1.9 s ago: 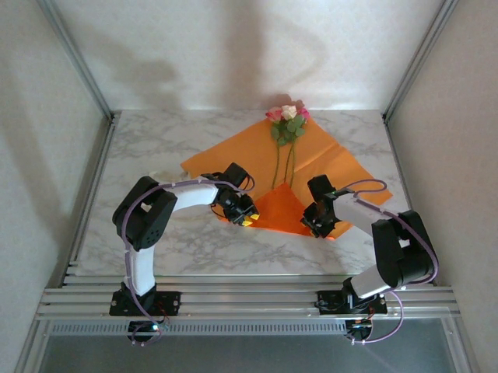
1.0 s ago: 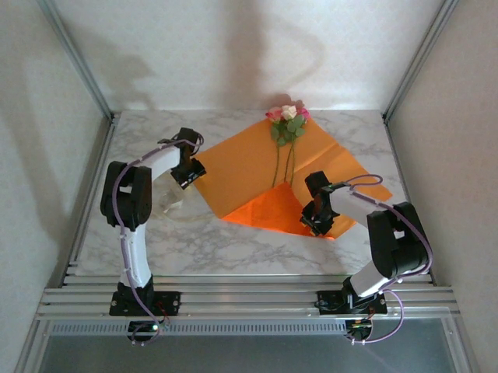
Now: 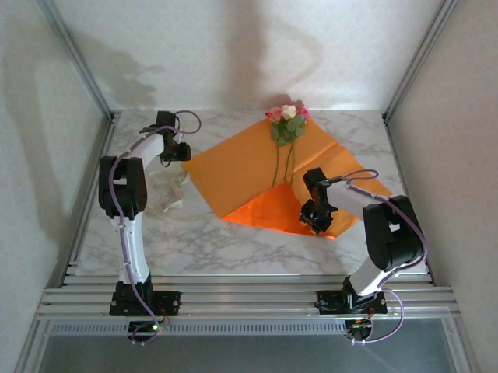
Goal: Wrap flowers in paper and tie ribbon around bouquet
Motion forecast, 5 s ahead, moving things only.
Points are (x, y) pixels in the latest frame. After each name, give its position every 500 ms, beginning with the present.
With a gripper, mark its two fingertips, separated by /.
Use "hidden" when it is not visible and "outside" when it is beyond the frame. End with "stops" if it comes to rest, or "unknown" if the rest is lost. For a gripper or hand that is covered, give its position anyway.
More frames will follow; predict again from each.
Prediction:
robot's left gripper: (177, 157)/(187, 157) (180, 161)/(190, 161) (190, 162)/(192, 162) (181, 162)/(192, 156) (211, 210)/(220, 198) (229, 223)/(234, 214) (233, 226)/(237, 219) (234, 220)/(238, 215) (236, 218)/(236, 218) (242, 218)/(242, 218) (247, 219)/(247, 219)
robot's right gripper: (306, 225)/(312, 230) (306, 225)/(312, 230) (306, 225)/(312, 230) (306, 225)/(312, 230) (306, 225)/(312, 230) (306, 225)/(312, 230) (306, 225)/(312, 230) (306, 226)/(312, 230) (306, 223)/(313, 228) (281, 213)/(284, 215) (269, 221)/(270, 221)

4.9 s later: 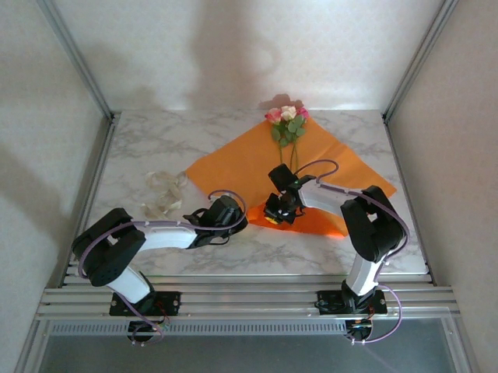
orange wrapping paper: (291, 179) (303, 176) (307, 176) (310, 177) (314, 178) (316, 178) (317, 179) stops
robot's left gripper: (245, 219)/(245, 219) (266, 216)/(266, 216) (271, 220)/(271, 220) (280, 224)/(280, 224) (280, 225)/(280, 225) (279, 225)/(280, 226) (260, 201)/(275, 203) (268, 206)/(278, 204) (268, 195)/(276, 193) (275, 181)/(275, 181) (274, 182)/(274, 182)
robot's right gripper: (269, 219)/(270, 220) (268, 220)/(269, 221) (272, 213)/(276, 217) (291, 183)/(304, 194) (299, 181)/(315, 192) (304, 191)/(304, 191) (312, 198)/(312, 198) (311, 199)/(311, 199) (311, 200)/(311, 200) (311, 196)/(317, 199) (295, 215)/(306, 228)

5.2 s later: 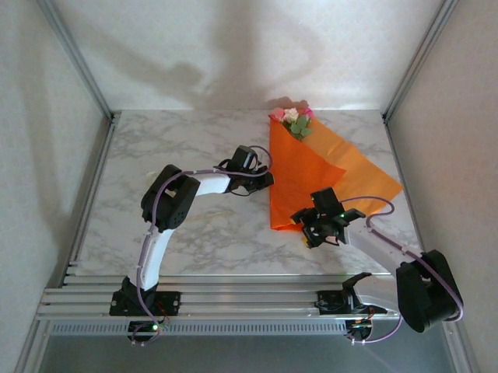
orange wrapping paper: (320, 176) (321, 176) (323, 176) (324, 176) (323, 176) (323, 177) (323, 177) (323, 177) (312, 180) (294, 186) (287, 188)
bunch of roses: (293, 151) (295, 150) (297, 150) (298, 150) (298, 150) (298, 150) (298, 150) (298, 150) (288, 153) (268, 158) (259, 161)
robot's left gripper: (274, 183)/(274, 183) (273, 184)/(274, 183) (276, 169)/(276, 169) (271, 155)/(275, 153) (271, 150)/(271, 150) (267, 152)/(271, 150) (268, 149)/(276, 144) (274, 150)/(281, 146) (272, 154)/(272, 154) (235, 171)/(235, 171) (233, 162)/(239, 157)
robot's right gripper: (293, 223)/(302, 238) (296, 223)/(299, 231) (300, 231)/(300, 231) (300, 230)/(300, 230) (301, 228)/(301, 229) (303, 211)/(306, 214) (290, 214)/(290, 214) (290, 214)/(290, 214) (288, 213)/(288, 213) (270, 224)/(270, 224) (267, 225)/(267, 225)

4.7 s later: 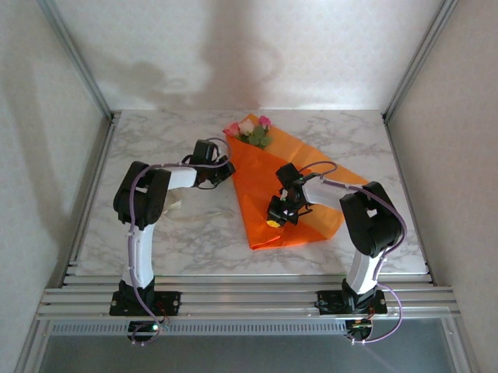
robot's left gripper: (235, 171)/(235, 171) (236, 158)/(236, 158) (232, 148)/(232, 148) (231, 142)/(233, 140) (220, 147)/(233, 134) (241, 233)/(251, 228) (235, 234)/(248, 227) (252, 234)/(252, 234) (246, 242)/(246, 242) (277, 202)/(277, 202) (274, 216)/(274, 216)
robot's right gripper: (270, 224)/(270, 224) (267, 225)/(267, 225) (266, 225)/(266, 225) (266, 224)/(266, 224) (266, 224)/(266, 224) (266, 224)/(266, 224) (266, 224)/(266, 224) (266, 224)/(266, 224) (266, 224)/(266, 224) (302, 180)/(312, 187) (349, 184)/(362, 193)

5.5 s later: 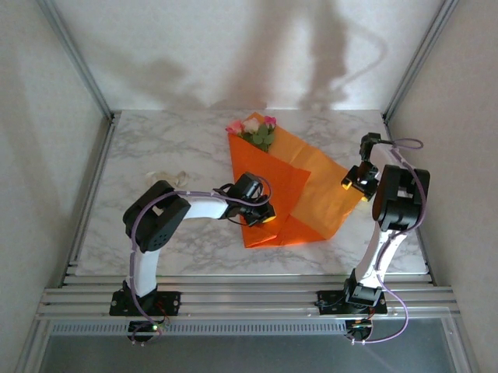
orange wrapping paper: (287, 187) (287, 187) (287, 187) (288, 187) (288, 184) (287, 180) (285, 177) (275, 173) (266, 170) (259, 168) (258, 169)
robot's left gripper: (274, 217)/(274, 217) (278, 218)/(278, 218) (278, 234)/(278, 234) (279, 233)/(279, 233) (279, 233)/(279, 233) (279, 233)/(279, 233) (278, 226)/(278, 226) (275, 224)/(275, 224) (258, 206)/(260, 205) (249, 217)/(249, 217) (245, 214)/(245, 214)
robot's right gripper: (348, 189)/(362, 198) (336, 211)/(349, 225) (309, 239)/(322, 252) (307, 235)/(316, 245) (311, 234)/(320, 244) (314, 231)/(314, 231) (302, 217)/(302, 217) (283, 206)/(283, 206) (280, 207)/(280, 207) (266, 207)/(266, 207) (251, 213)/(255, 213)

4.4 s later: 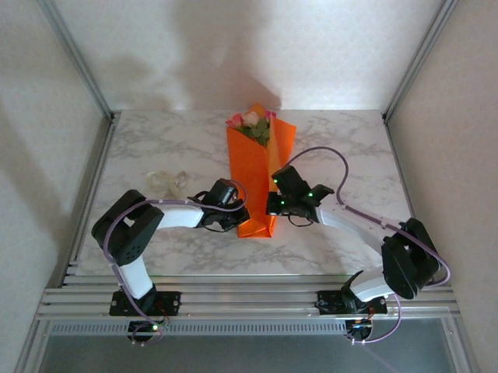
robot's left gripper: (248, 218)/(248, 218) (248, 218)/(248, 218) (239, 179)/(239, 179) (249, 194)/(249, 194) (246, 200)/(246, 200) (248, 200)/(248, 200) (257, 207)/(258, 205) (254, 222)/(254, 222) (255, 220)/(255, 220) stops
robot's right gripper: (270, 206)/(270, 206) (253, 212)/(254, 212) (245, 216)/(254, 216) (244, 215)/(256, 216) (269, 218)/(281, 222) (272, 221)/(272, 221) (272, 220)/(272, 220) (274, 211)/(282, 216) (276, 202)/(277, 203) (279, 187)/(279, 187) (281, 173)/(281, 173)

